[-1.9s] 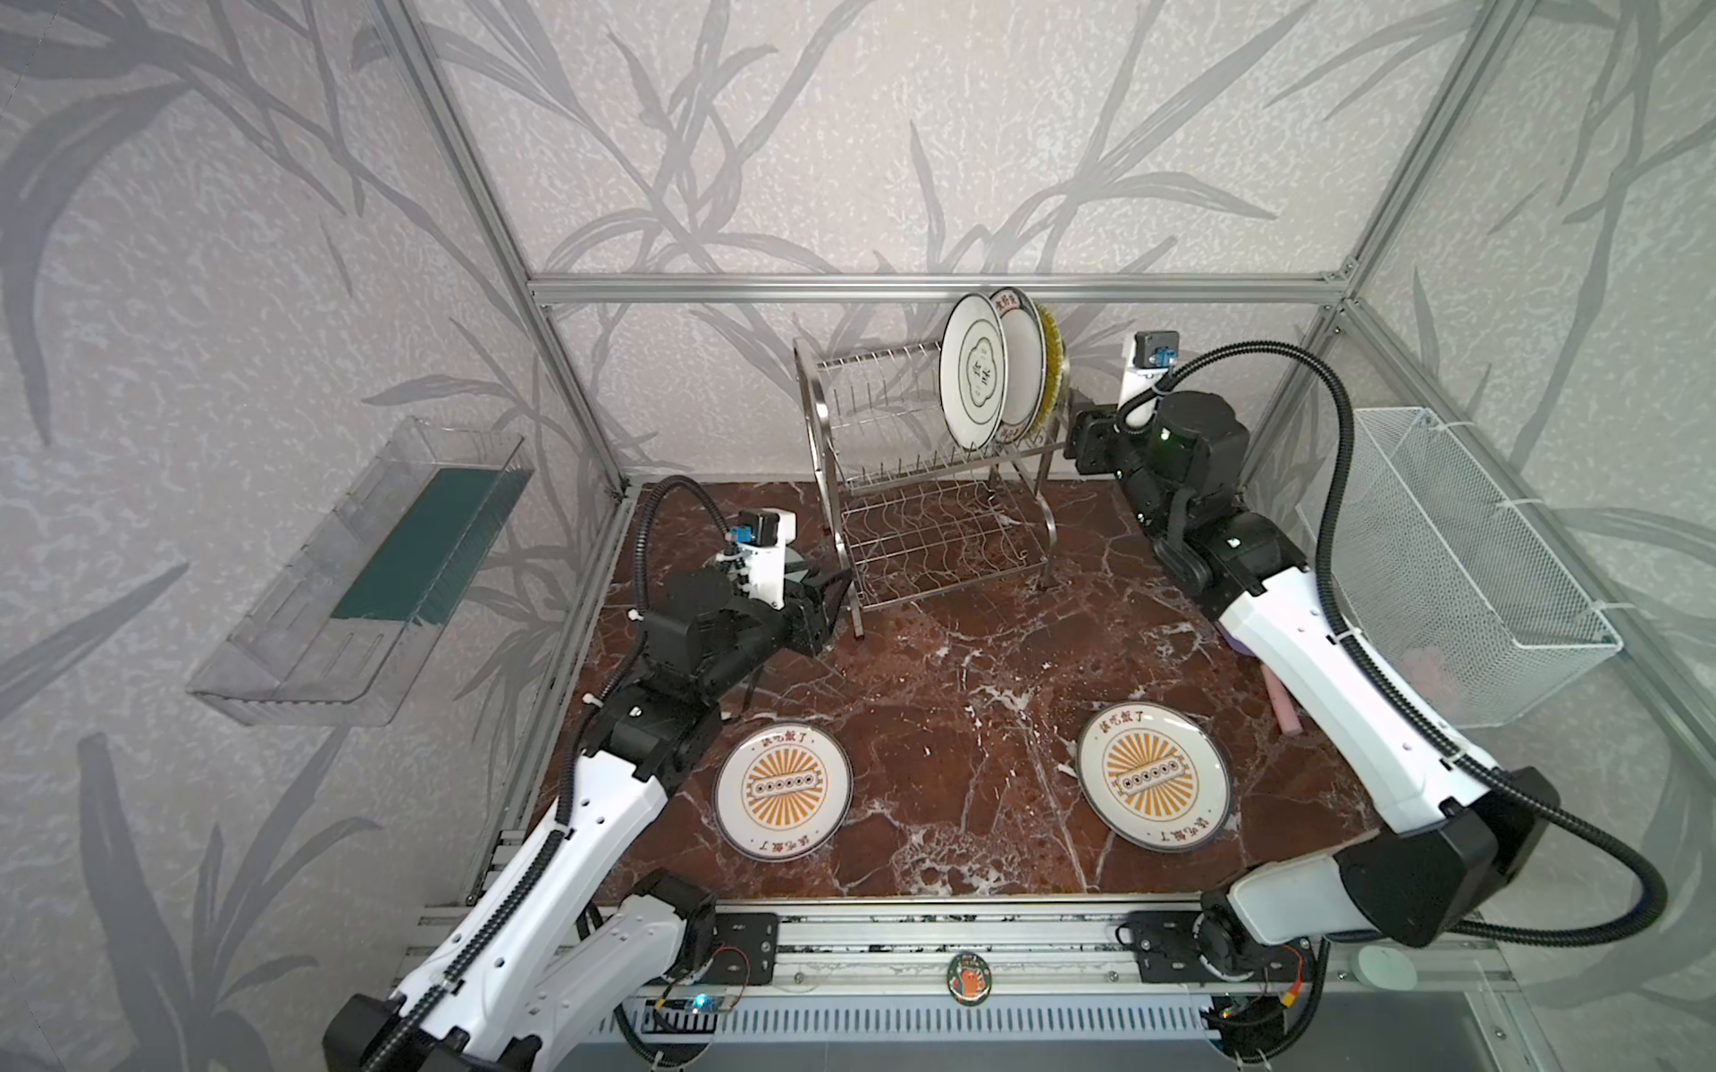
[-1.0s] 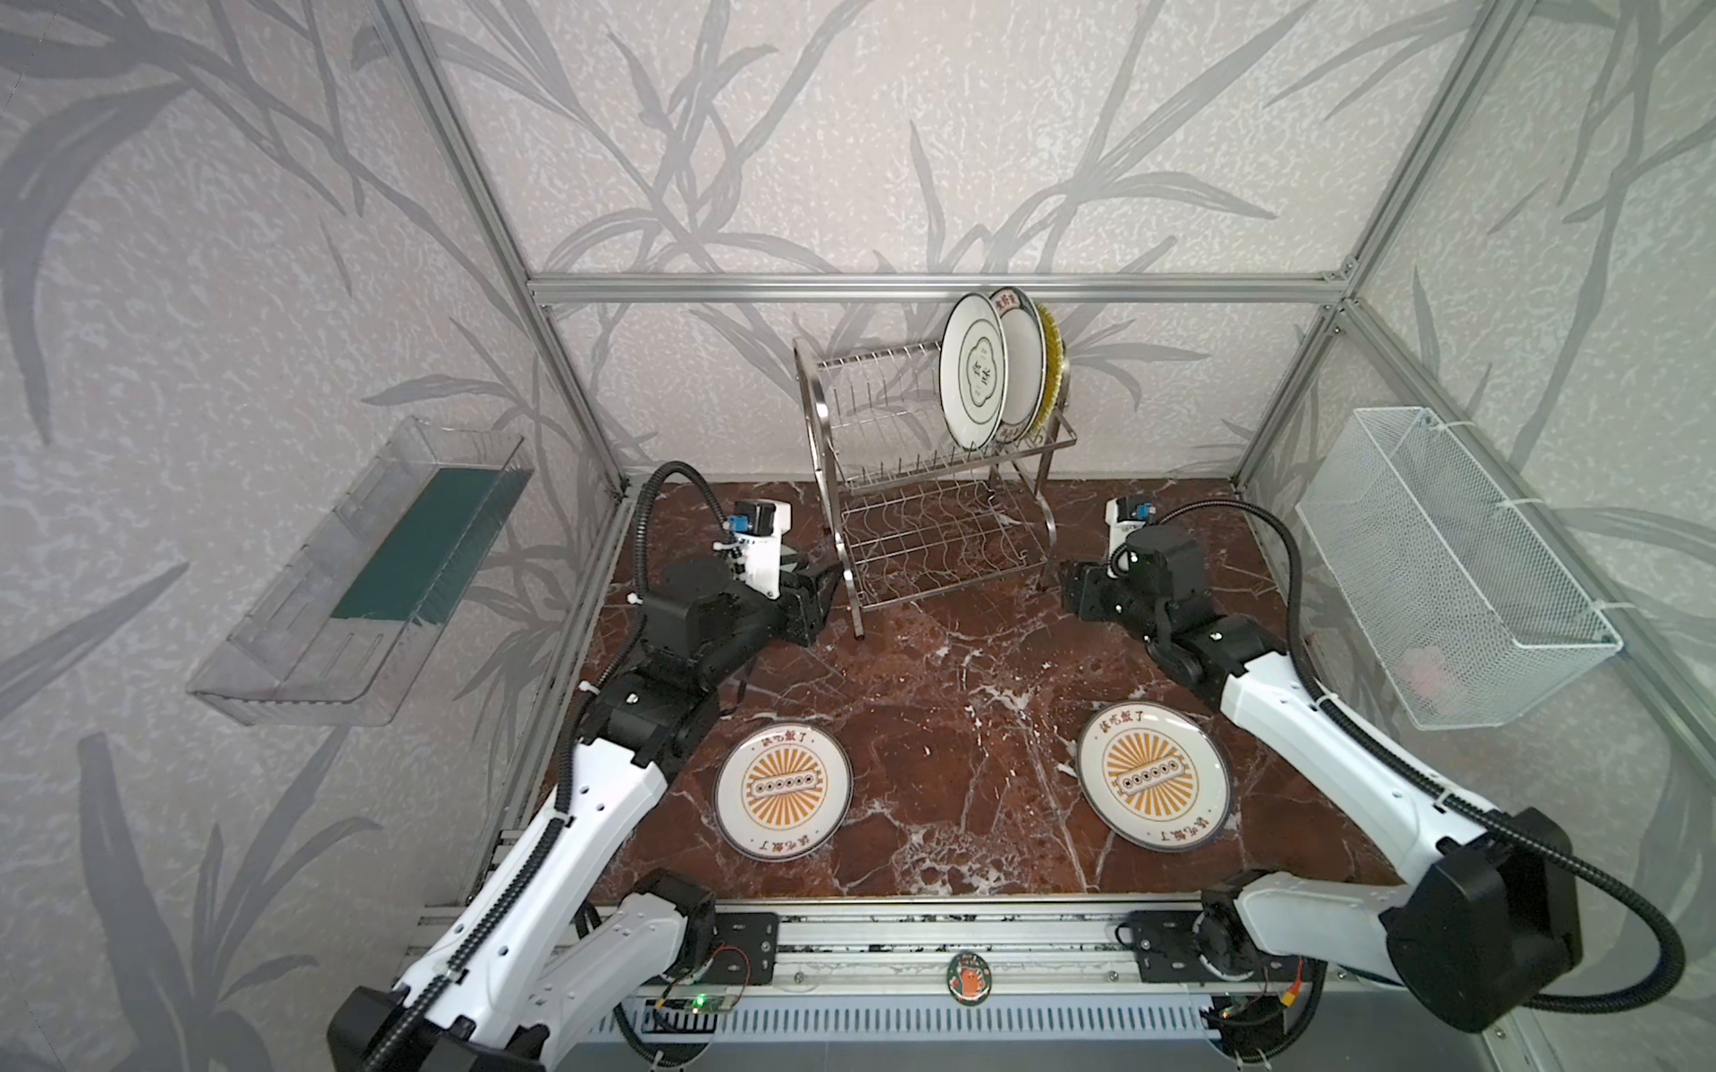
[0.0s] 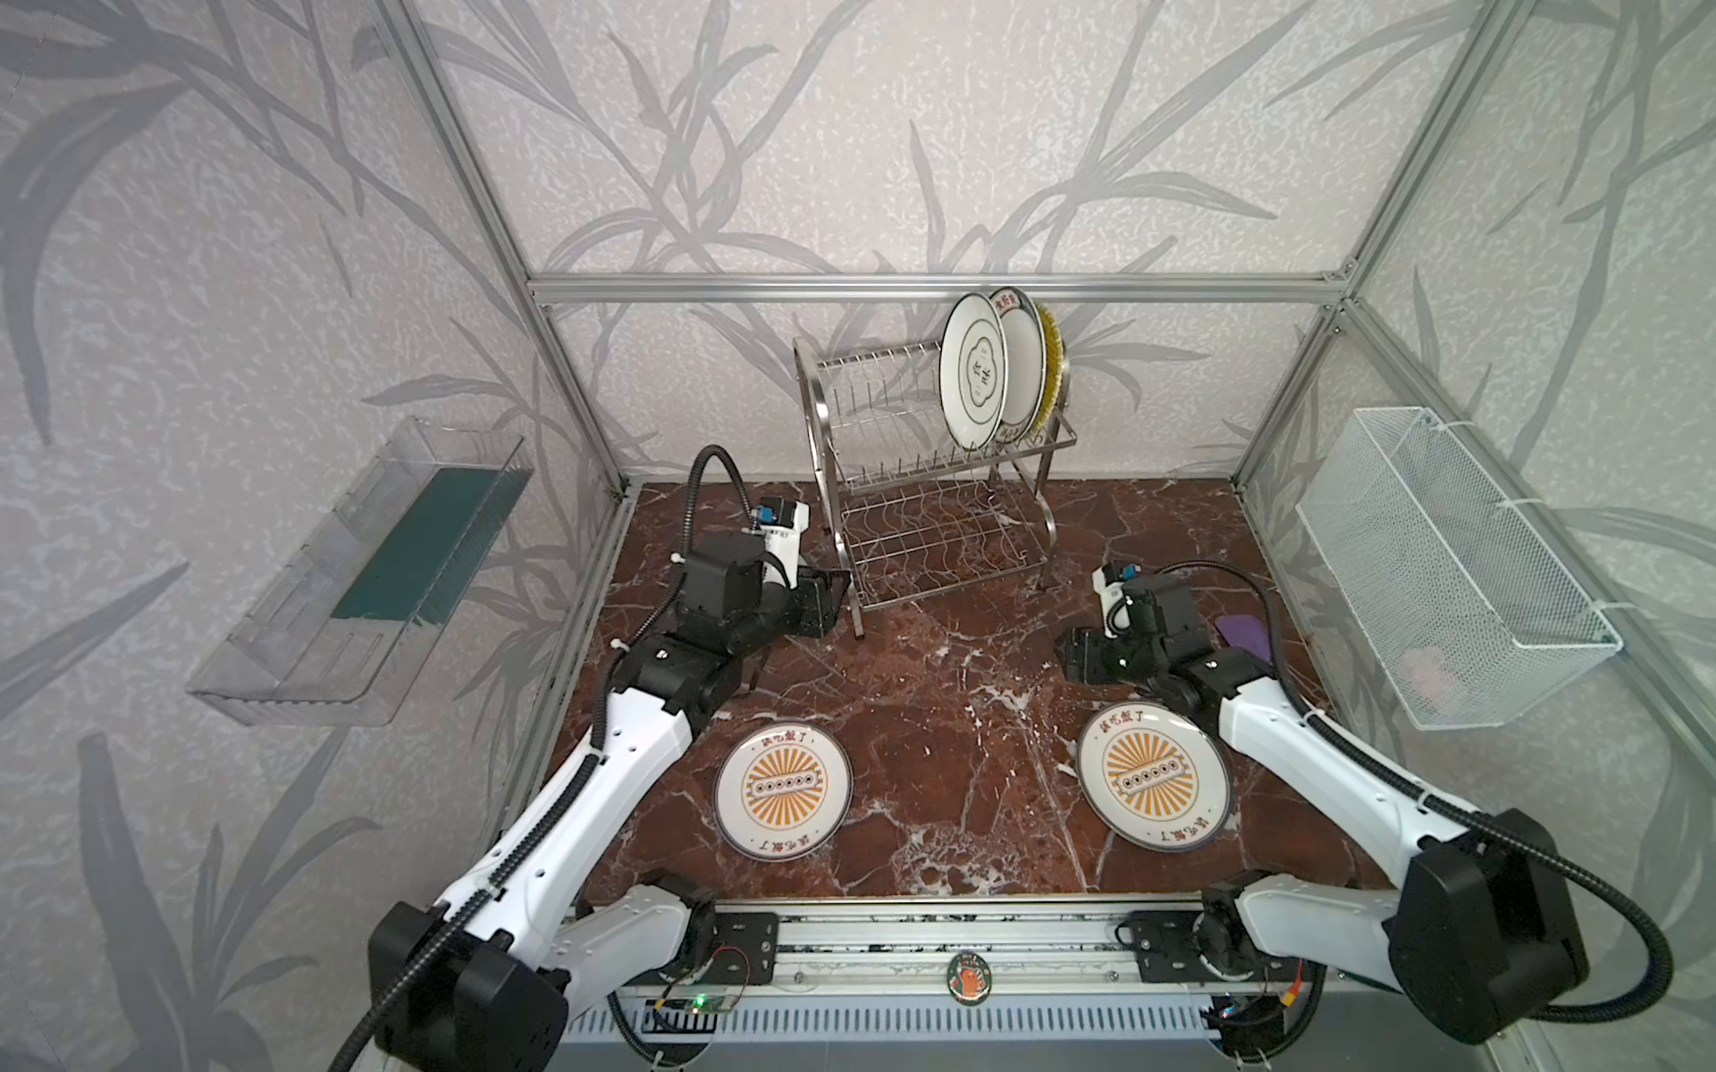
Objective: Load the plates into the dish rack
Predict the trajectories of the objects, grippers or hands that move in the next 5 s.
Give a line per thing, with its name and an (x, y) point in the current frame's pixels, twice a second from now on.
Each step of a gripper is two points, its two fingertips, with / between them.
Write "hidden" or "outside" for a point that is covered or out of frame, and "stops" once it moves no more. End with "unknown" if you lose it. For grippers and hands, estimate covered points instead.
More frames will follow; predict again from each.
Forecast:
robot's left gripper: (819, 572)/(848, 576) (868, 614)/(895, 618) (928, 669)/(954, 672) (988, 712)/(1014, 715) (1031, 741)/(1055, 738) (1044, 760)/(1065, 752) (1076, 764)/(1094, 757) (1086, 768)/(1101, 762) (1093, 771)/(1100, 768) (1097, 770)/(1097, 770) (1084, 765)/(1084, 765)
robot's right gripper: (1055, 646)/(1100, 646) (1063, 699)/(1107, 700) (1061, 730)/(1103, 738) (1090, 685)/(1130, 701) (1102, 653)/(1140, 670) stops

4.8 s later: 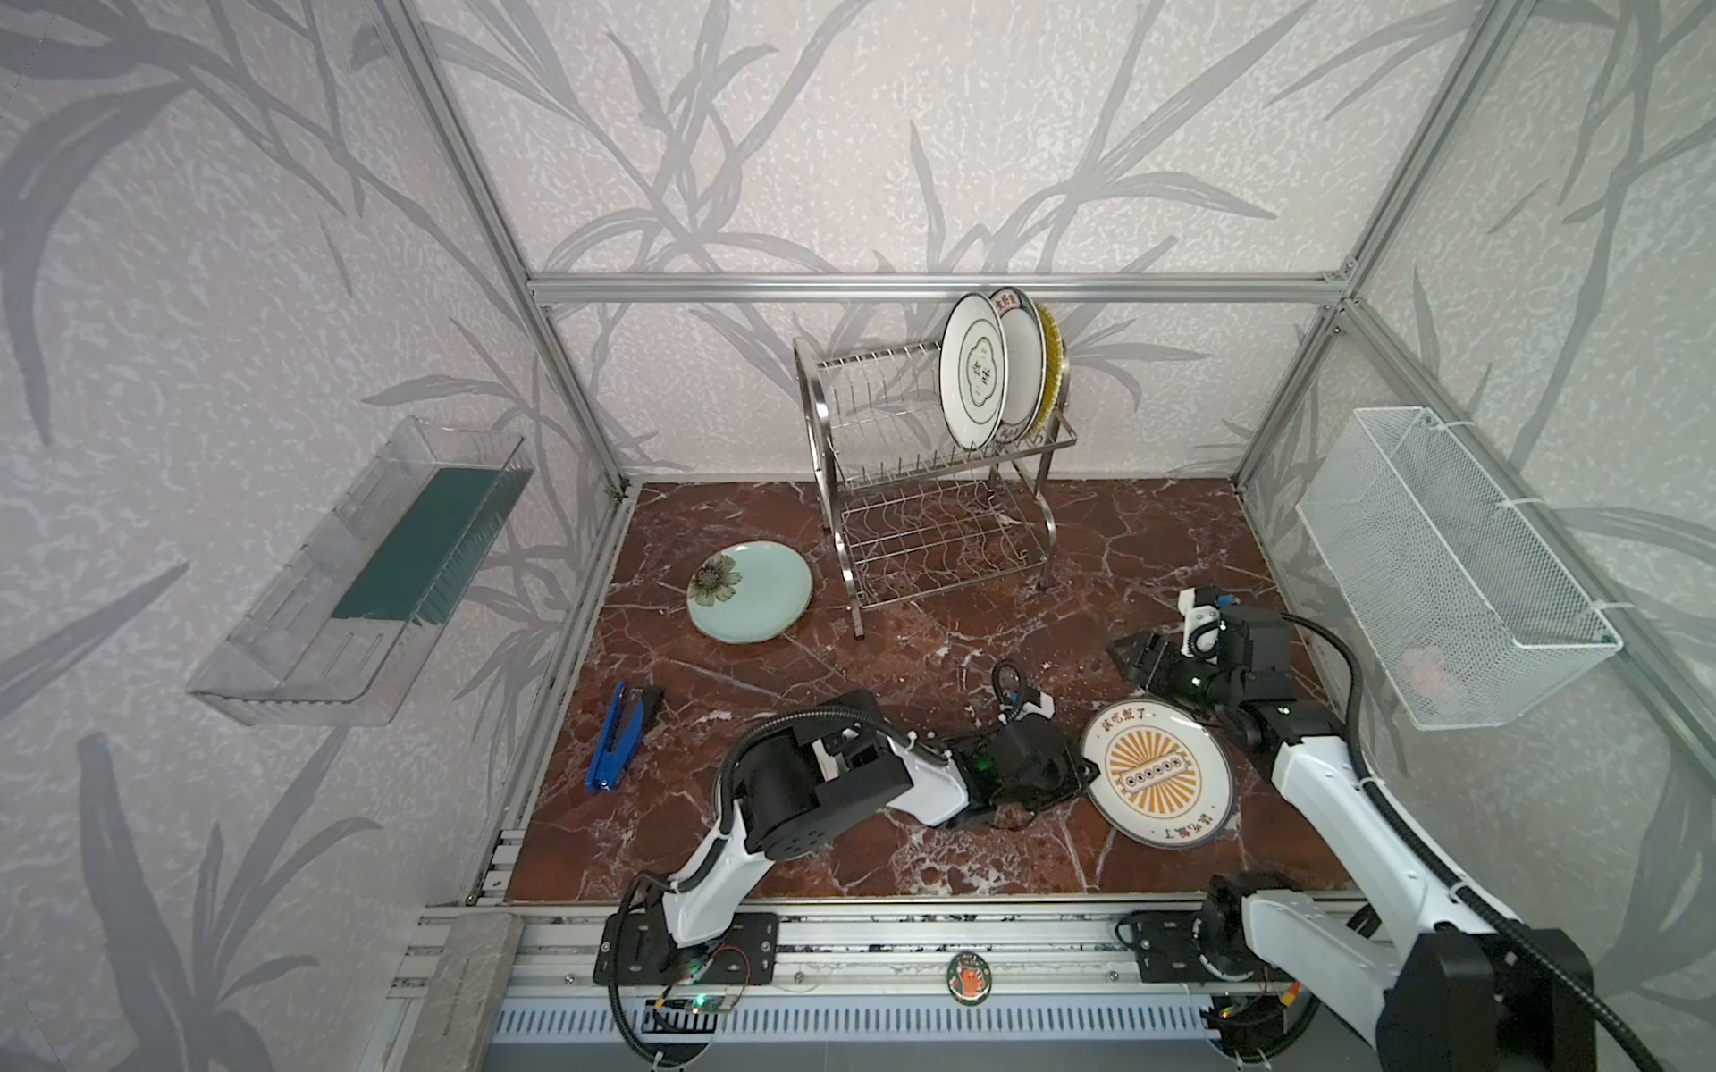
white plate with orange sunburst: (1158, 772) (1127, 745) (1061, 705) (990, 656) (971, 646) stops
robot's left gripper: (1094, 768)/(1094, 768) (1066, 743)/(1066, 743) (998, 717)/(998, 717) (932, 662)/(932, 662) (913, 654)/(913, 654) (920, 639)/(921, 639) (920, 638)/(920, 638) (918, 637)/(918, 637) (912, 637)/(912, 636) (902, 640)/(917, 630) (890, 640)/(912, 628)
robot's right gripper: (1110, 647)/(1146, 665) (1128, 633)/(1165, 652) (1135, 632)/(1172, 650) (1116, 624)/(1142, 637) (1077, 624)/(1093, 634) (1039, 634)/(1049, 640) (1030, 632)/(1033, 634) stops

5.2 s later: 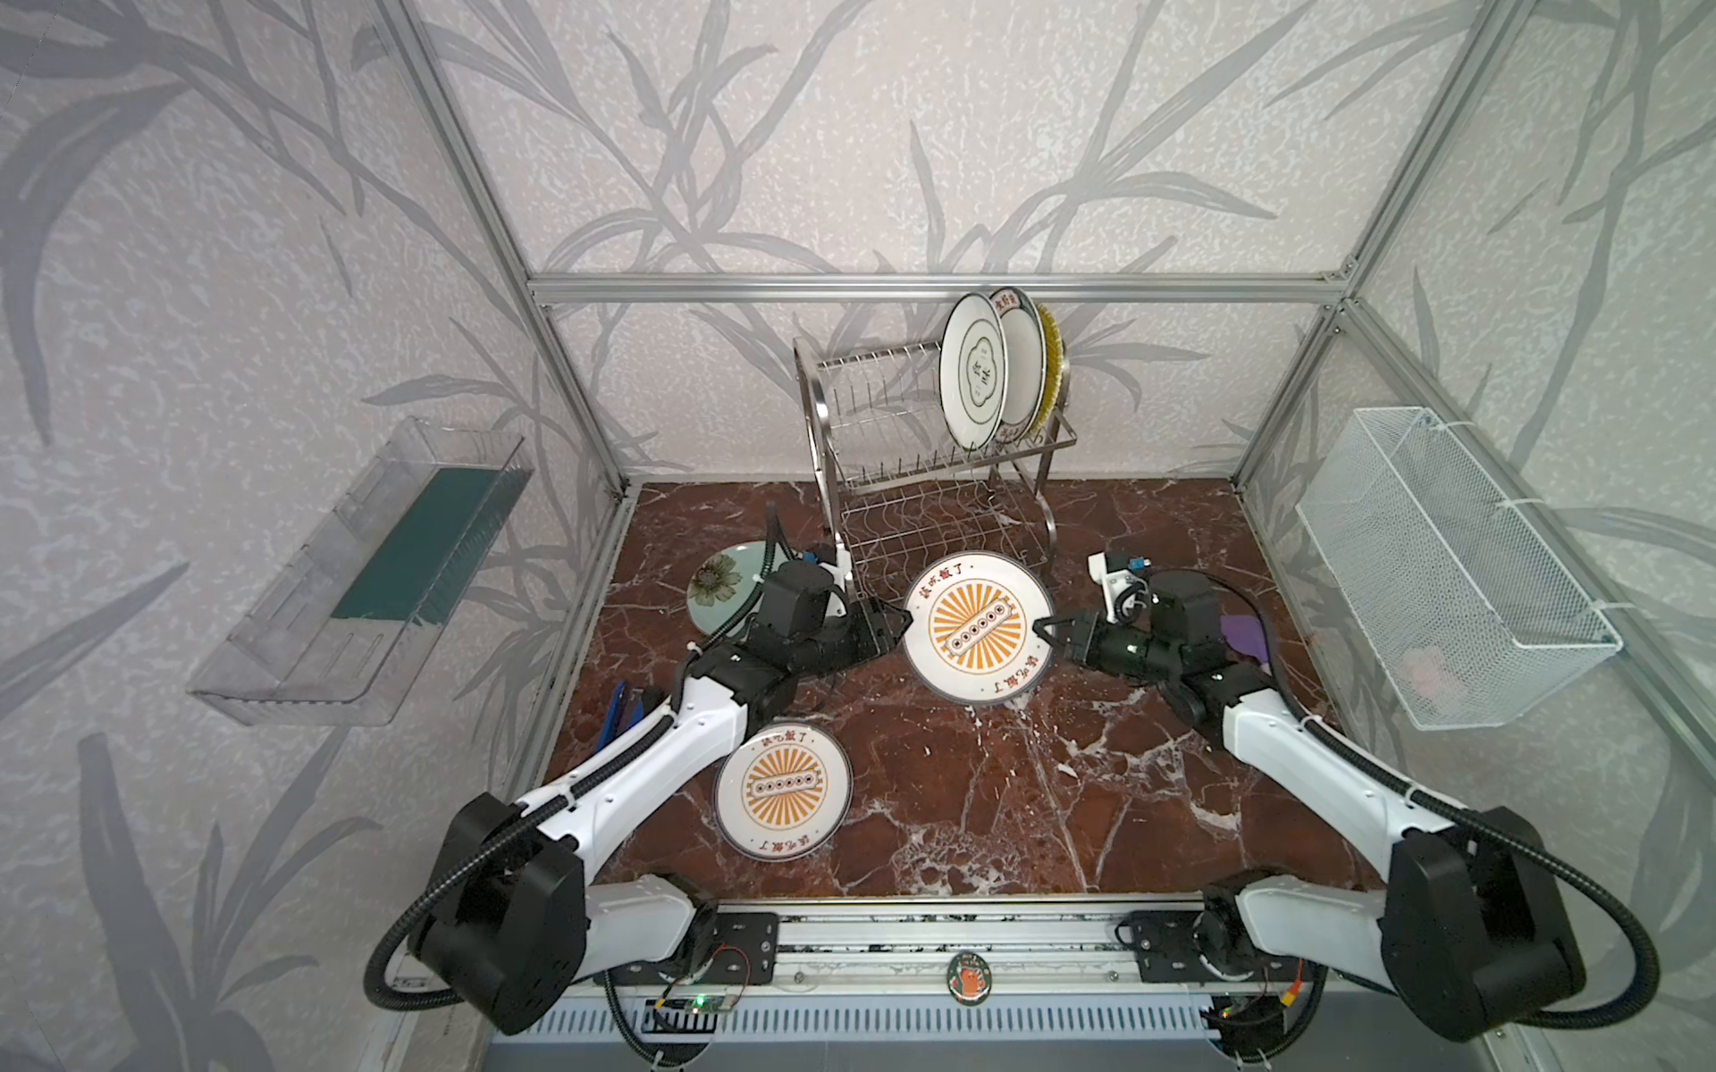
white plate with orange sunburst: (979, 627) (989, 608) (999, 566) (990, 479) (955, 403) (921, 354) (907, 334) (899, 344) (910, 348) (910, 365) (914, 371)
robot's left gripper: (884, 628)/(910, 617) (848, 577)/(880, 572) (832, 559)/(866, 562) (827, 565)/(861, 570) (817, 565)/(851, 574) (810, 560)/(846, 571) (804, 558)/(840, 569) stops
robot's right gripper: (1035, 626)/(1037, 627) (1049, 605)/(1051, 606) (1063, 564)/(1066, 564) (1076, 465)/(1079, 465) (1020, 395)/(1024, 393) (987, 342)/(993, 340) (958, 320)/(964, 318) (946, 338)/(952, 336) (958, 344)/(963, 343) (953, 359)/(959, 358) (950, 379)/(955, 378)

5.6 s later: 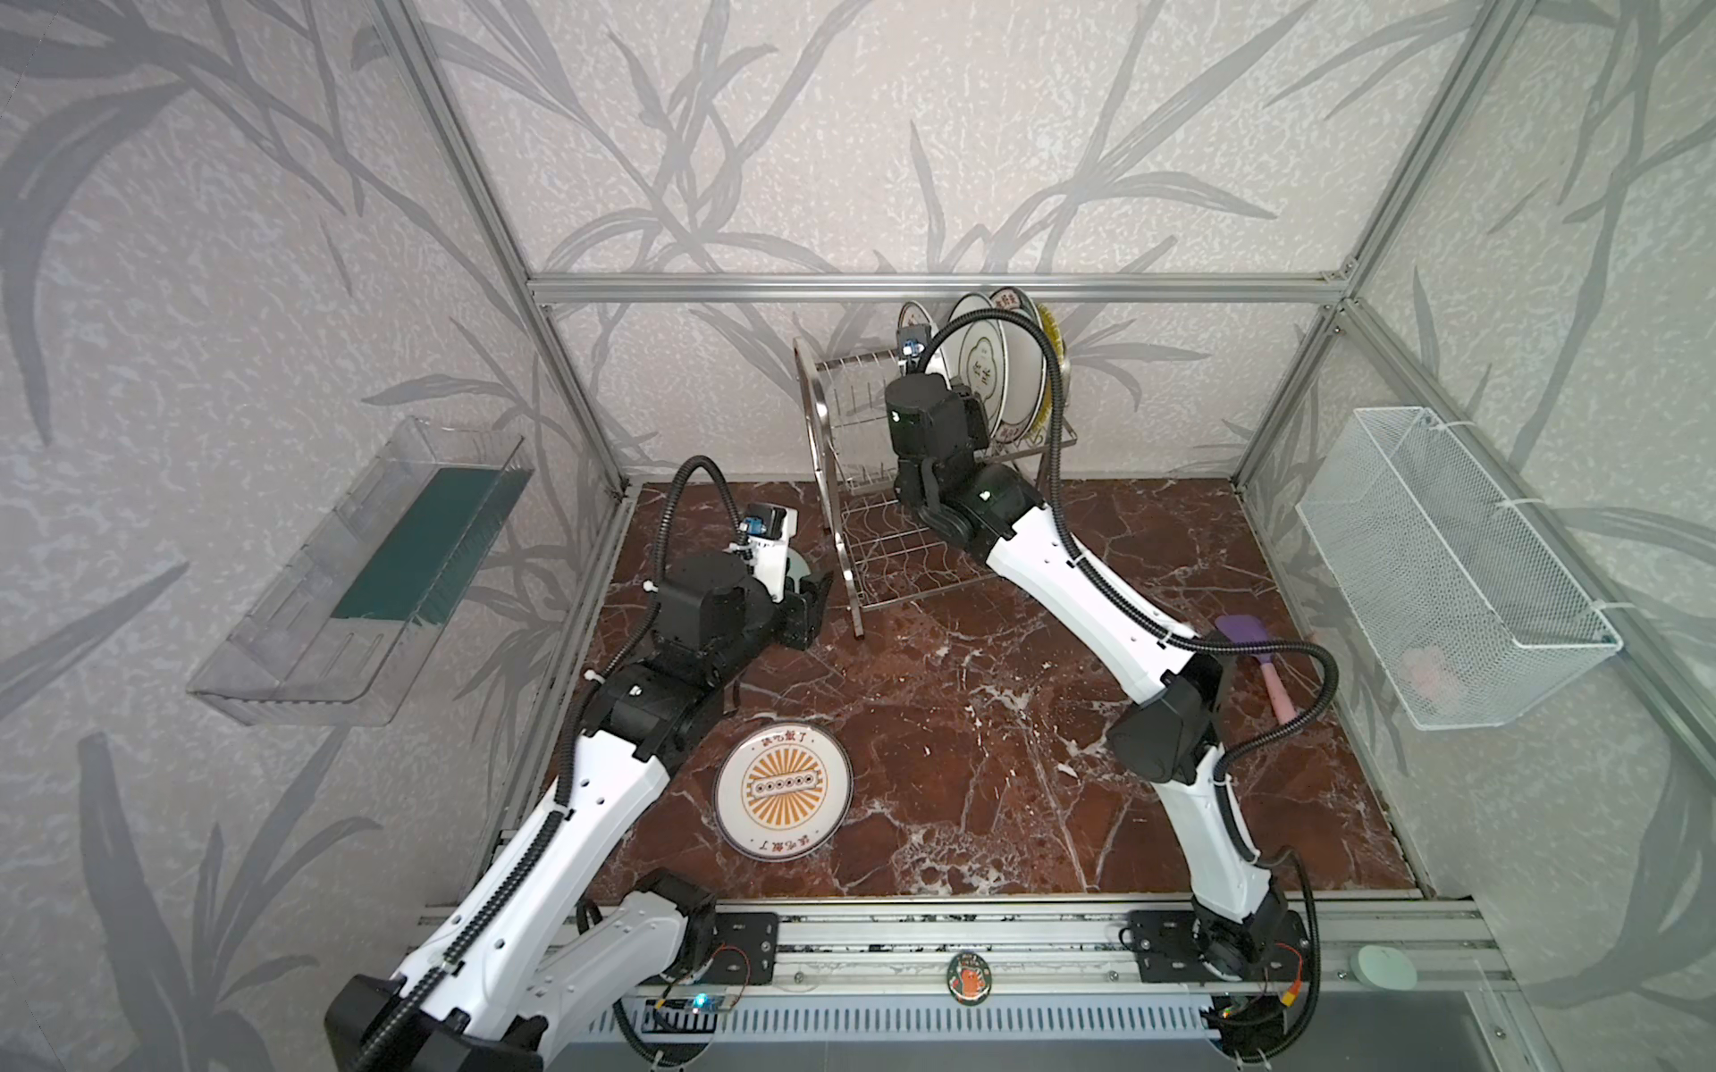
robot's left gripper: (792, 563)/(829, 573) (788, 563)/(826, 572) (788, 564)/(828, 574) (786, 564)/(826, 574) (786, 564)/(826, 574) (799, 582)/(837, 591) (791, 623)/(828, 625) (775, 667)/(812, 665) (771, 678)/(808, 675) stops
robot's right gripper: (942, 383)/(959, 380) (924, 378)/(976, 368) (929, 339)/(995, 323) (942, 367)/(1006, 349) (985, 373)/(1044, 360) (990, 438)/(1035, 423) (977, 531)/(1013, 520) (925, 627)/(956, 616) (854, 727)/(883, 716) (839, 747)/(864, 741) (836, 753)/(855, 750)

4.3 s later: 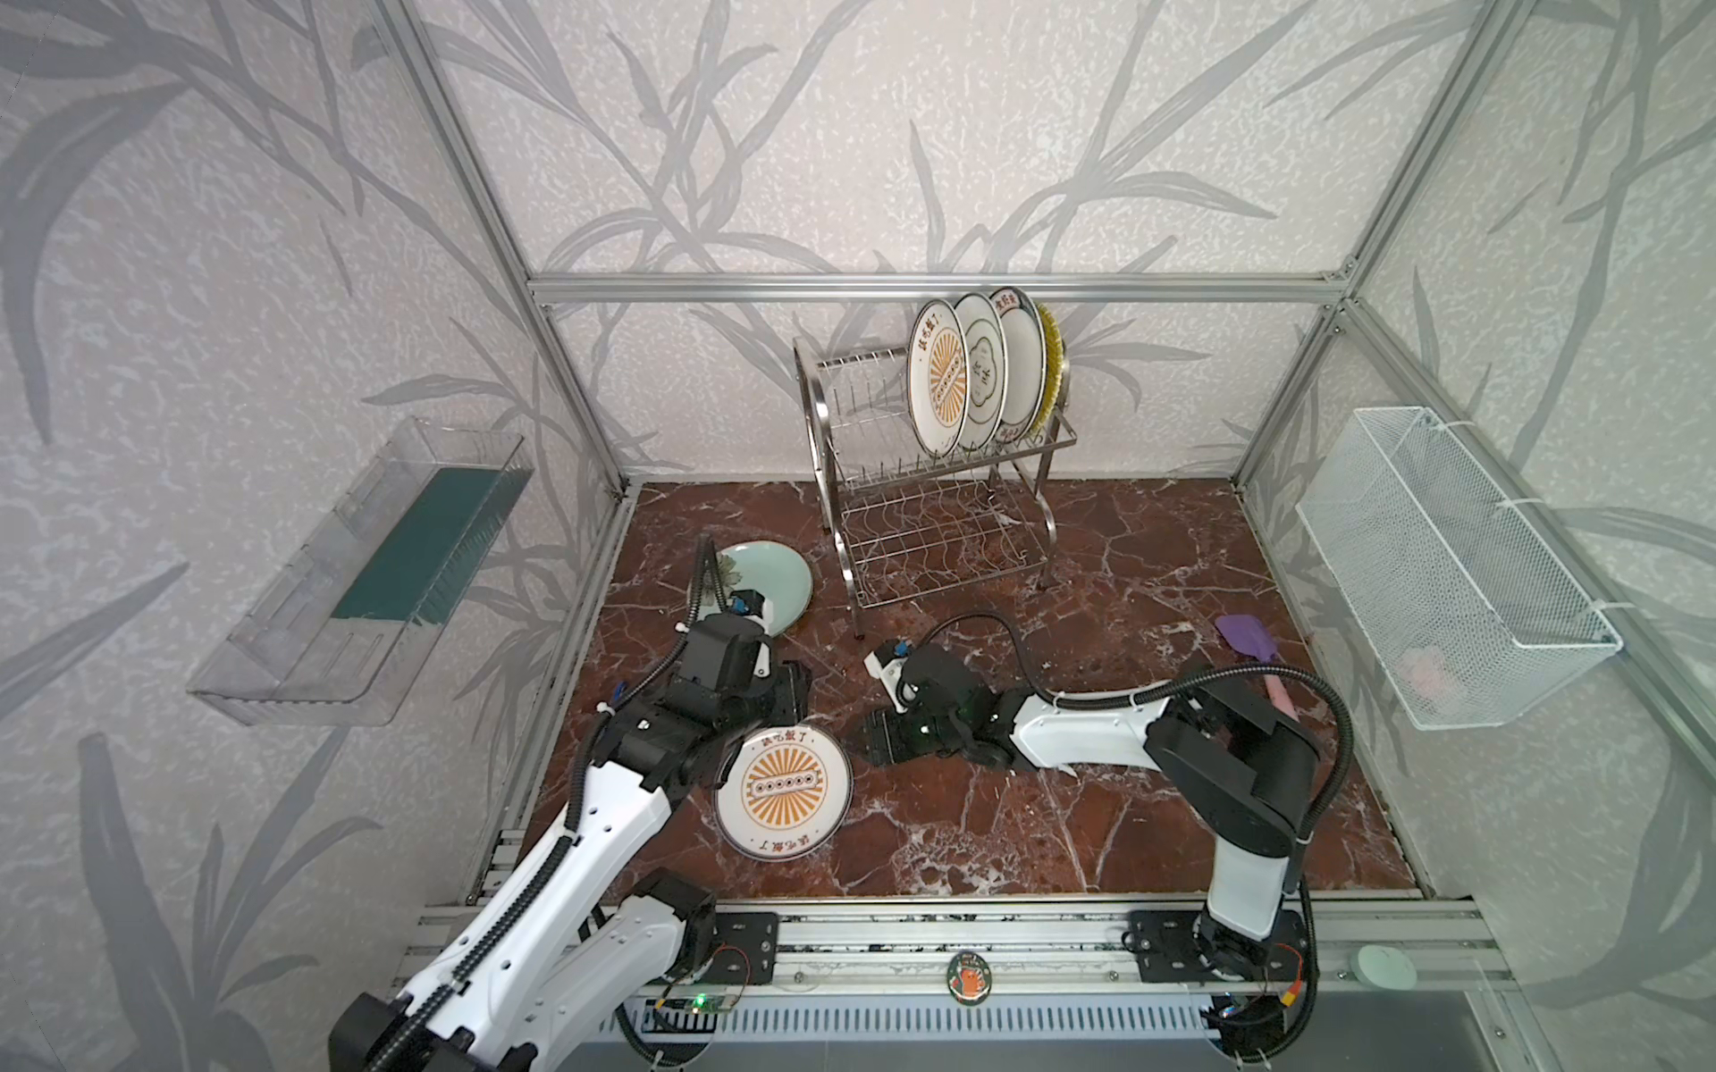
white plate with orange sunburst: (783, 791) (783, 791) (783, 791) (783, 791) (783, 791) (783, 791) (789, 782) (833, 752) (878, 713) (911, 684) (930, 667)
robot's left gripper: (771, 678)/(808, 676) (769, 682)/(807, 680) (768, 685)/(806, 683) (768, 685)/(806, 683) (767, 685)/(805, 683) (767, 686)/(805, 684) (766, 684)/(804, 683) (767, 682)/(804, 679) (780, 666)/(817, 661) (813, 661)/(846, 655) (840, 663)/(869, 655)
robot's right gripper: (843, 744)/(870, 736) (838, 754)/(860, 750) (833, 755)/(850, 753) (829, 755)/(844, 754) (822, 755)/(834, 755) (825, 754)/(829, 754) (832, 752)/(834, 752) (875, 731)/(877, 731) (933, 690)/(936, 691) (977, 652)/(979, 653) (982, 652)/(983, 653)

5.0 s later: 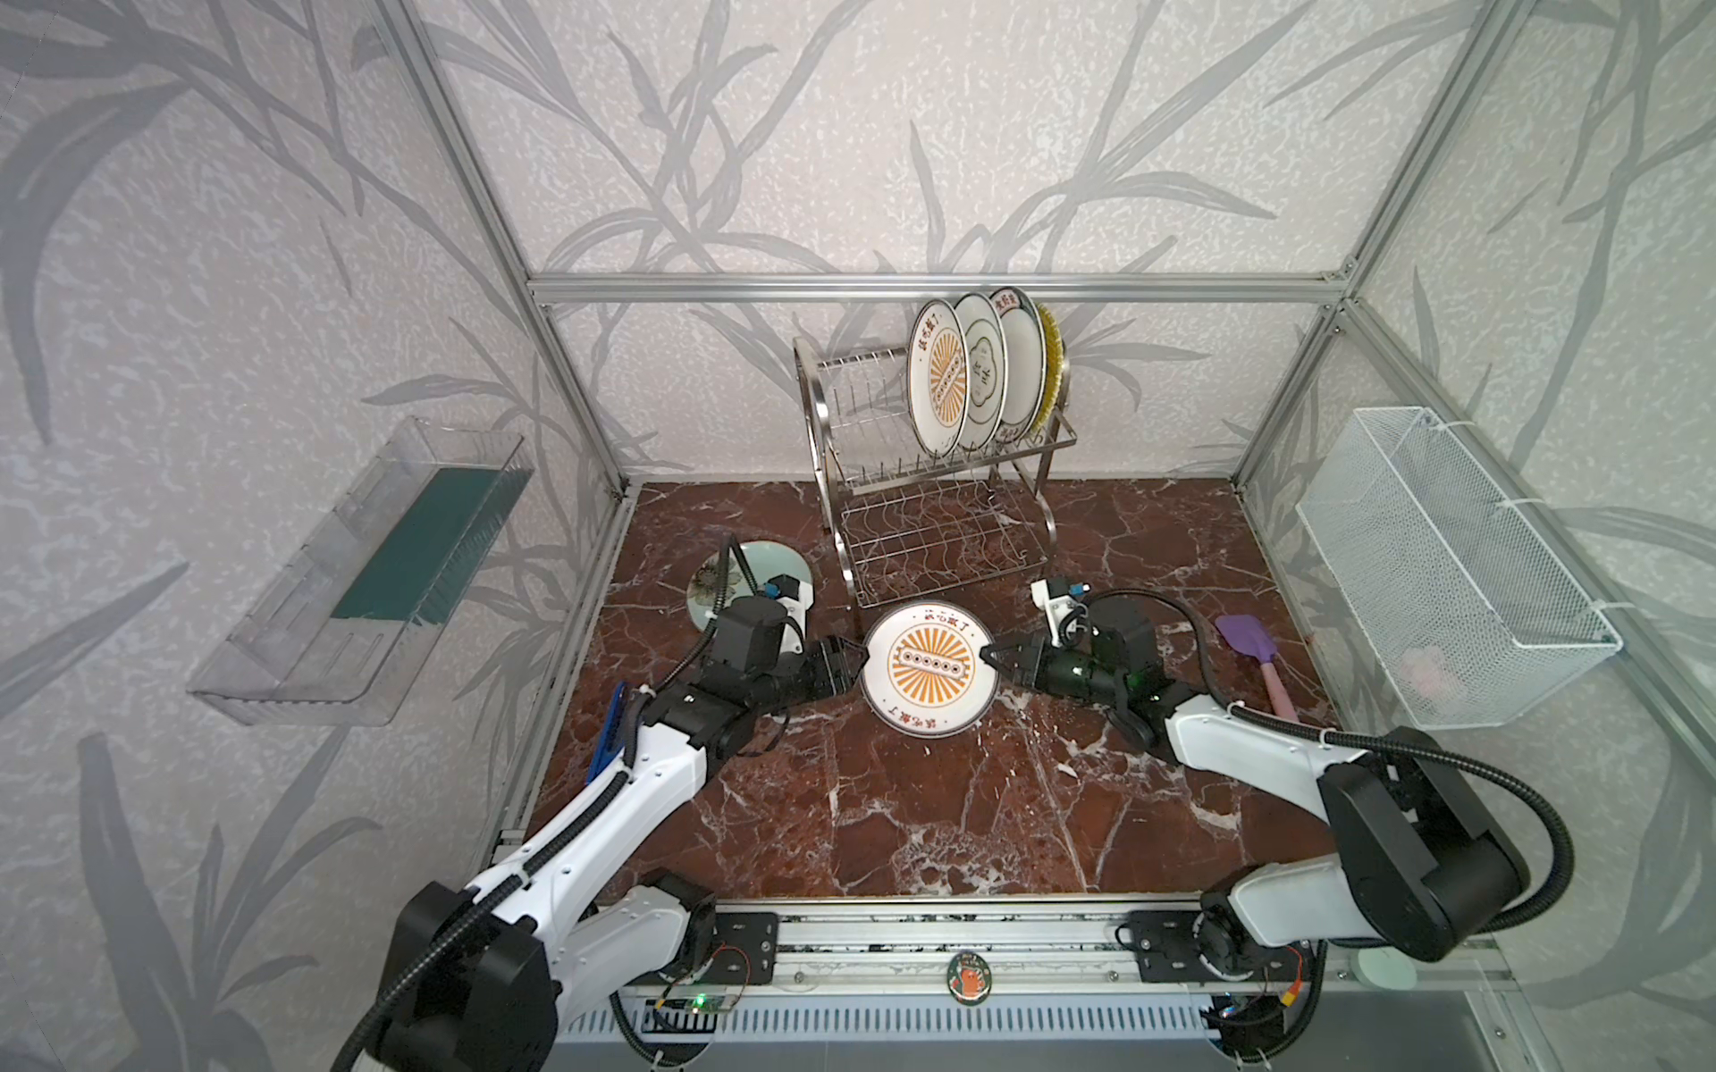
white plate with orange sunburst: (930, 667) (925, 662) (925, 662) (927, 656) (928, 654) (928, 653) (935, 647) (941, 641) (946, 635) stops
robot's left gripper: (839, 662)/(868, 654) (859, 664)/(885, 657) (869, 663)/(889, 658) (873, 662)/(889, 658) (876, 661)/(887, 658) (879, 660)/(884, 658) (882, 653)/(884, 653) (890, 642)/(890, 641) stops

